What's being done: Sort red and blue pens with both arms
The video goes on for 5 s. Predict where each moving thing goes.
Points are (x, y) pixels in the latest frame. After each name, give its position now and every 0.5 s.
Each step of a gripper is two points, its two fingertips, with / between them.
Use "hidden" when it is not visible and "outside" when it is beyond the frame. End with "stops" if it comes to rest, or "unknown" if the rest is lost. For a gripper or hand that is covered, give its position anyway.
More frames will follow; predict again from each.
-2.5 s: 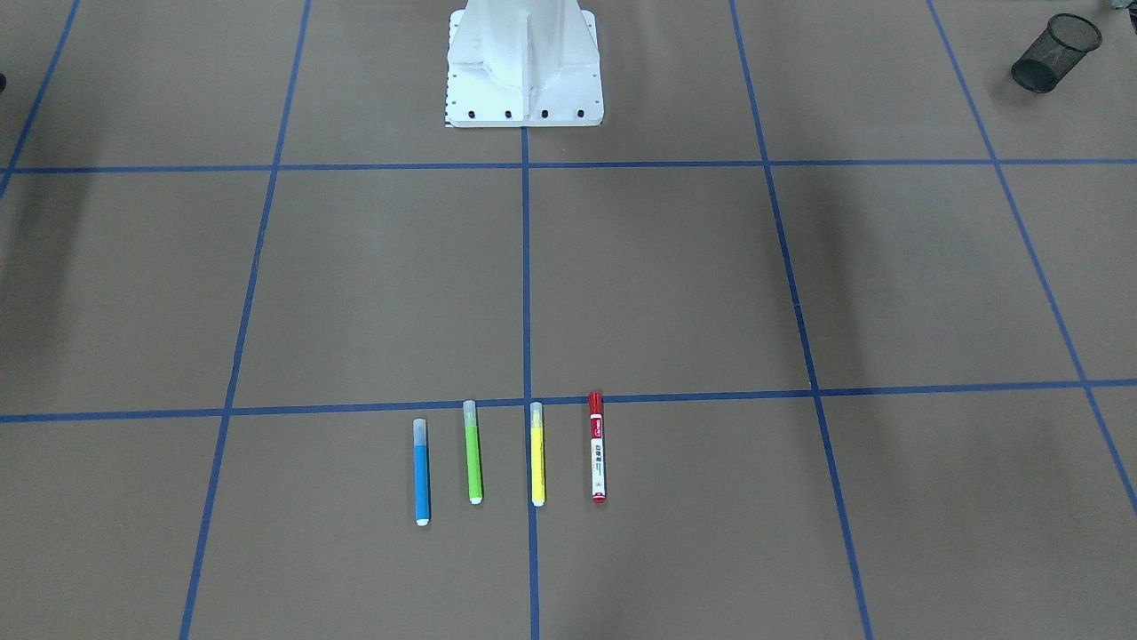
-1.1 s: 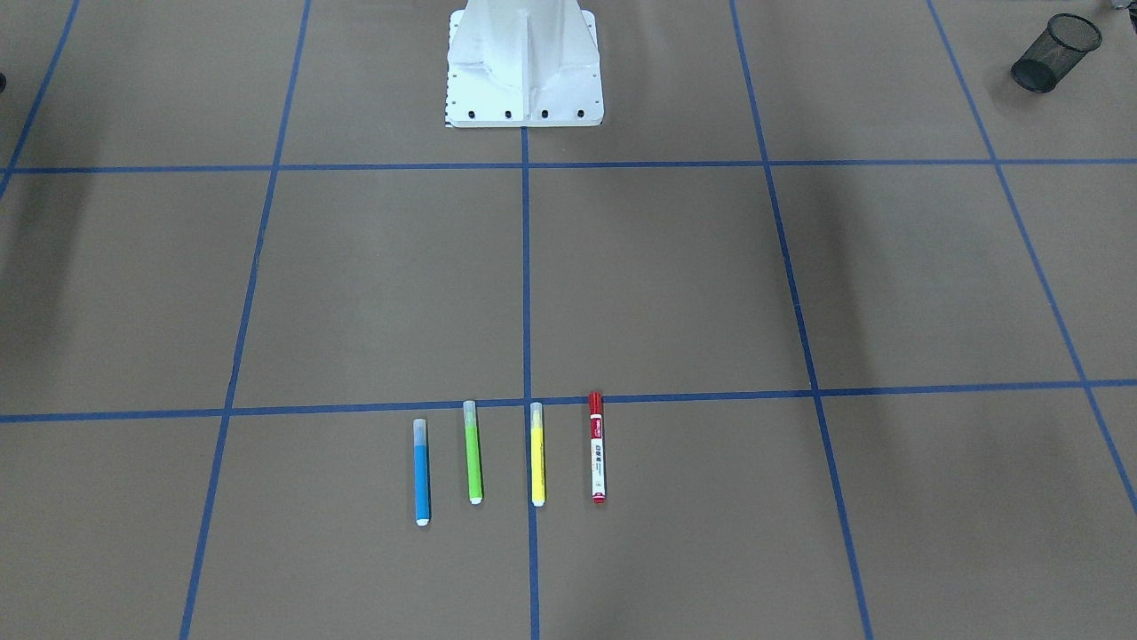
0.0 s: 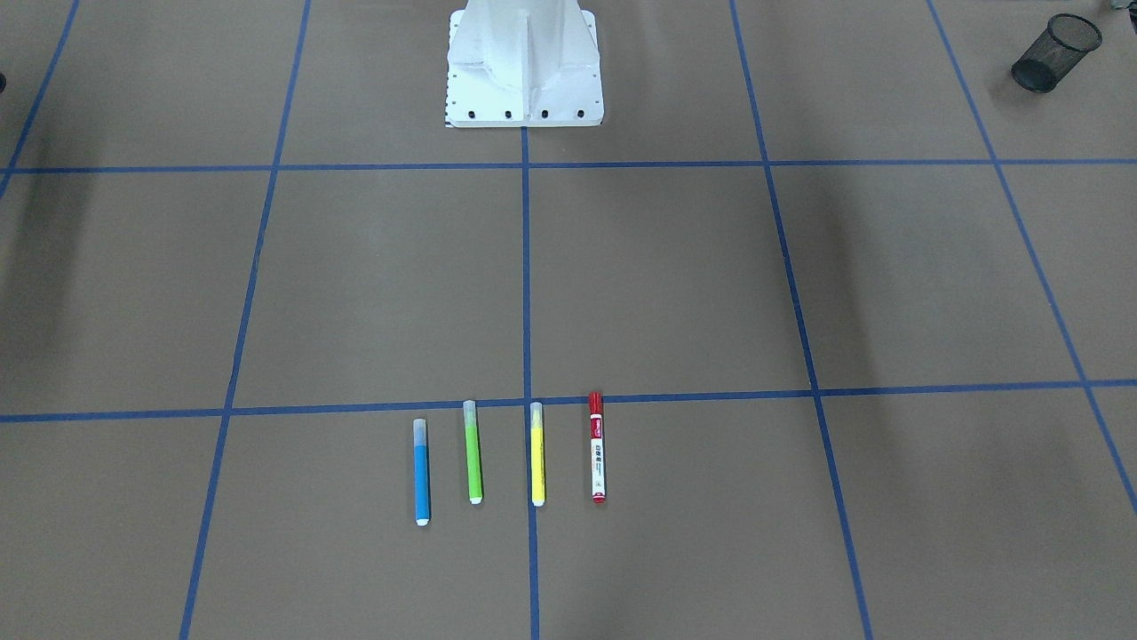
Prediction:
robot's left gripper: outside outside outside/(1098, 377) (977, 434)/(899, 409) (798, 443)/(724, 425) (675, 440)/(604, 426) (632, 420)/(573, 414) (622, 417)/(572, 413) (612, 414)/(573, 410) (607, 413)/(577, 410) (603, 412)/(580, 410)
robot's right gripper: outside outside (12, 345)/outside (153, 346)/(74, 357) (217, 334)/(142, 351) (256, 333)/(183, 351) (260, 339)/(187, 356) (263, 351)/(190, 367) stops

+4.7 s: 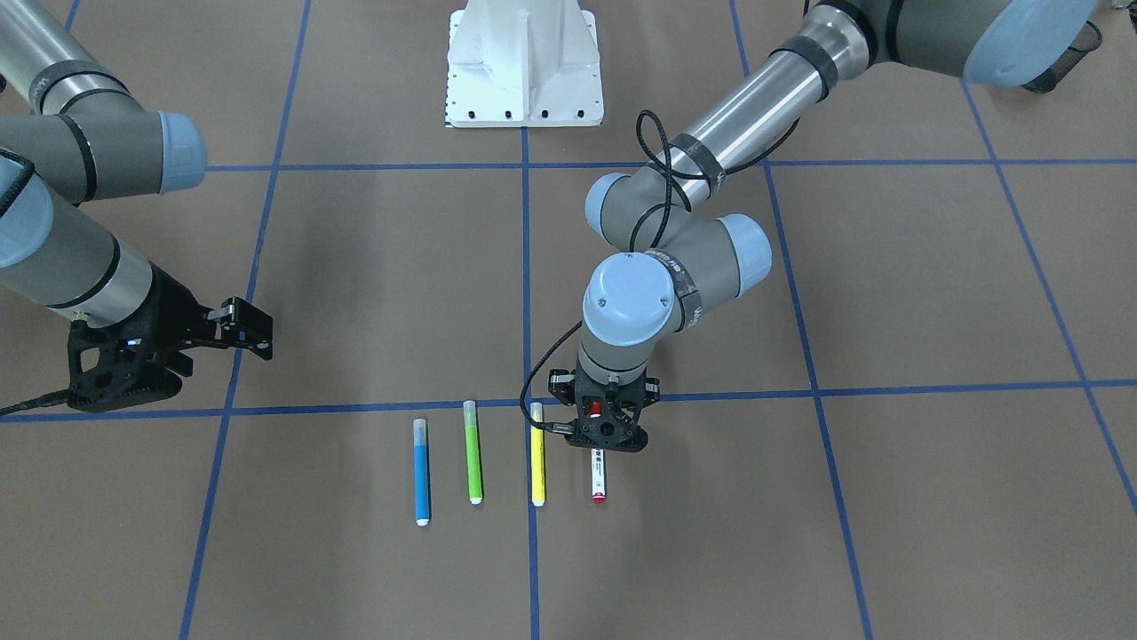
red and white marker pen: (597, 446) (594, 446) (657, 467) (766, 503) (845, 517) (921, 529) (972, 537) stops
robot's left gripper: (605, 413)/(578, 409) (601, 412)/(581, 410) (608, 421)/(595, 420) (752, 458)/(738, 457) (889, 477)/(875, 475) (954, 481)/(939, 479) (960, 482)/(945, 480) stops
robot's right gripper: (269, 355)/(196, 371) (270, 355)/(197, 371) (274, 356)/(201, 373) (330, 371)/(254, 387) (428, 413)/(352, 416) (442, 431)/(374, 433) (430, 435)/(386, 440) (428, 431)/(388, 438) (430, 427)/(395, 434) (428, 430)/(397, 436) (434, 433)/(403, 440)

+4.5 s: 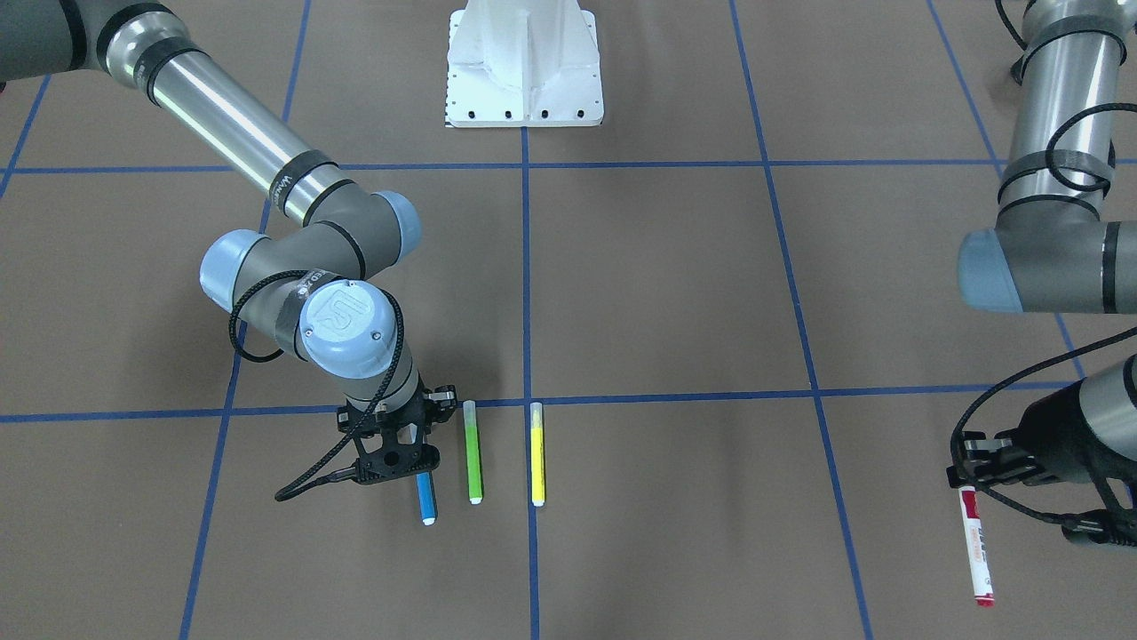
red and white marker pen: (973, 539) (977, 540) (981, 540) (981, 540) (982, 540) (982, 540) (982, 540) (1011, 534) (1069, 520) (1128, 506) hidden
blue pen: (423, 471) (423, 471) (423, 471) (423, 471) (424, 471) (425, 471) (425, 471) (390, 470) (320, 467) (250, 464) hidden
robot's left gripper: (962, 482)/(947, 480) (966, 483)/(951, 481) (967, 483)/(952, 481) (968, 483)/(952, 481) (970, 484)/(955, 482) (970, 484)/(955, 482) (970, 484)/(955, 482) (971, 483)/(956, 481) (998, 475)/(983, 473) (1107, 459)/(1090, 456) outside
robot's right gripper: (428, 430)/(398, 437) (434, 433)/(403, 440) (433, 434)/(405, 440) (430, 436)/(404, 442) (434, 436)/(409, 441) (436, 437)/(413, 443) (432, 438)/(410, 443) (423, 446)/(410, 449) (394, 450)/(380, 452) (265, 421)/(250, 424) (59, 374)/(42, 378)

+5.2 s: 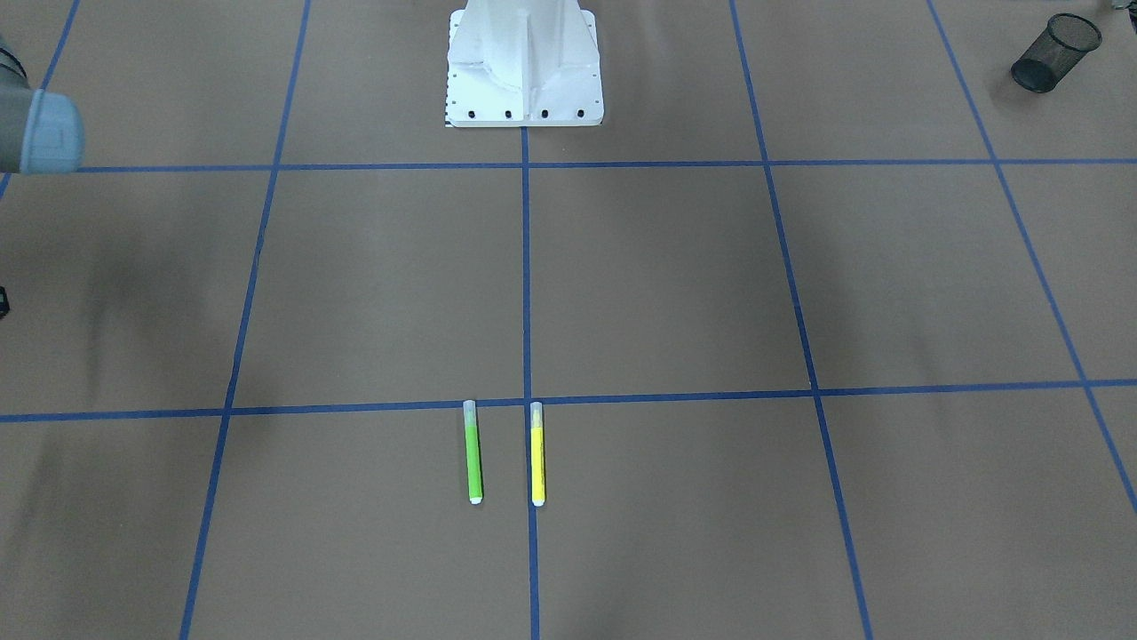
red and white marker pen: hidden hidden hidden hidden hidden (1109, 7) (1101, 7) (1090, 6) (1082, 6) (1073, 16) (1063, 30)
robot's left gripper: outside outside outside outside (1135, 12)/(1128, 17) outside outside outside outside outside outside/(1079, 6)

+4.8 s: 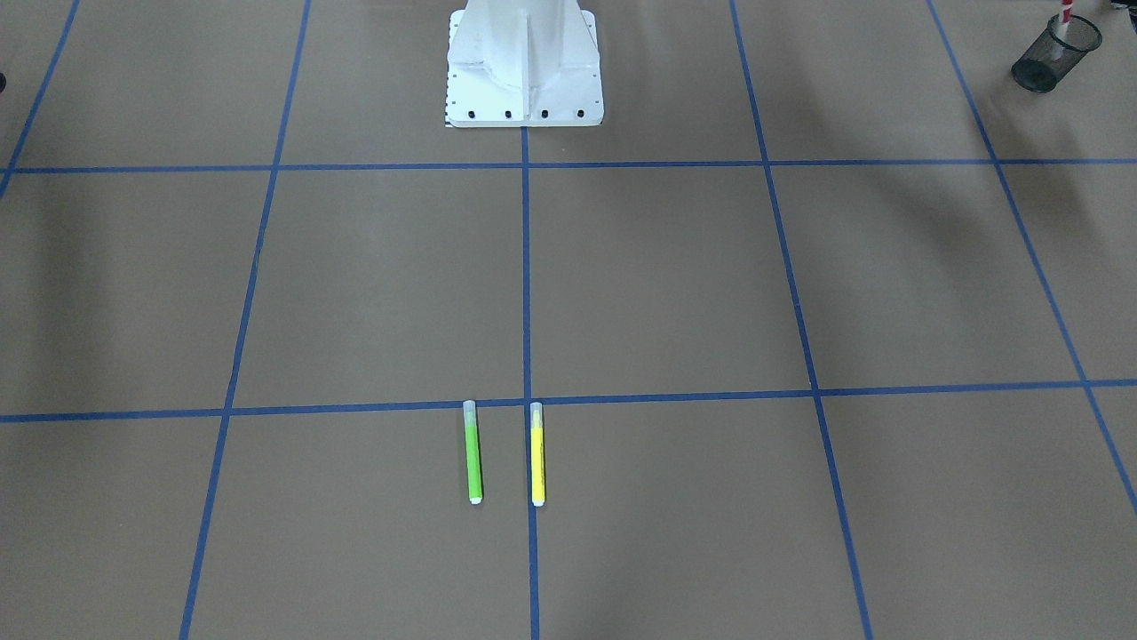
robot's left gripper: outside outside/(1112, 26) outside outside outside outside outside outside outside stops

